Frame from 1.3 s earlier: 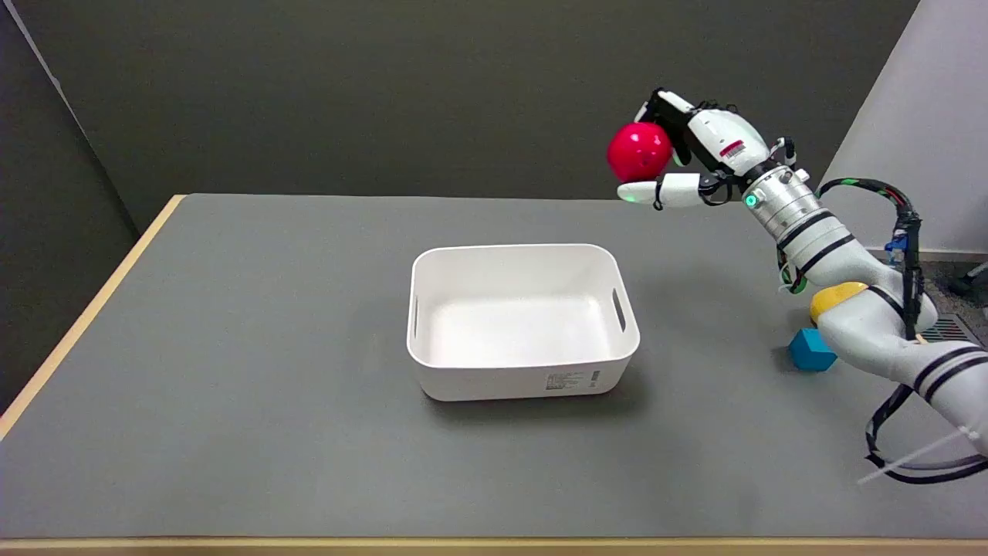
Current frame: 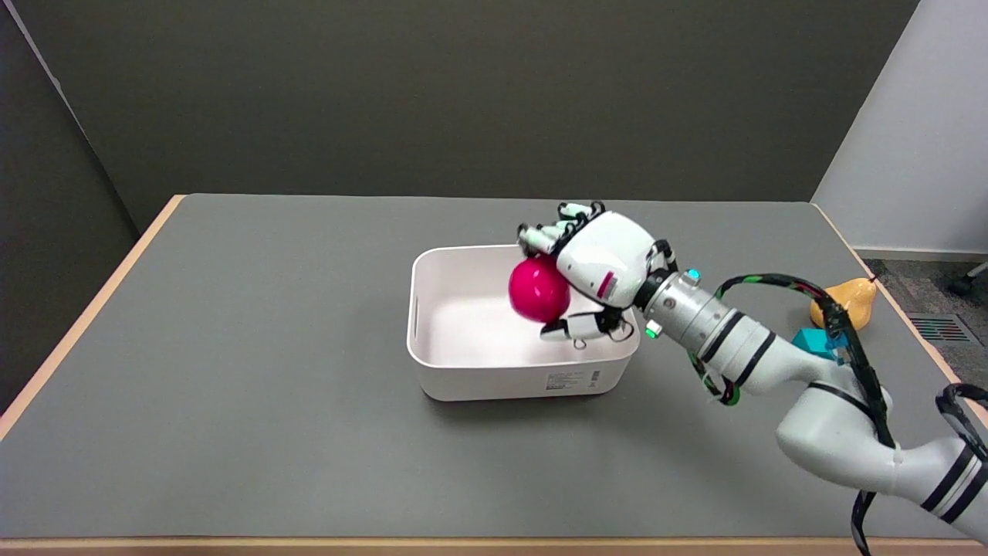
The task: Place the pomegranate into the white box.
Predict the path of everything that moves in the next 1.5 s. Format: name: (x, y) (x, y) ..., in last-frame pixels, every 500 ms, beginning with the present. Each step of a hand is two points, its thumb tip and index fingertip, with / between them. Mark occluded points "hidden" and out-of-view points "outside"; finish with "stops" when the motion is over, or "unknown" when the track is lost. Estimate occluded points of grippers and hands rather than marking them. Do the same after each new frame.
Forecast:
red pomegranate: (539, 289) (514, 355) (477, 360) (477, 360)
white five-fingered robot hand: (543, 334)/(525, 241) (536, 355)/(492, 242) (520, 335)/(499, 212) (537, 221)/(553, 90)

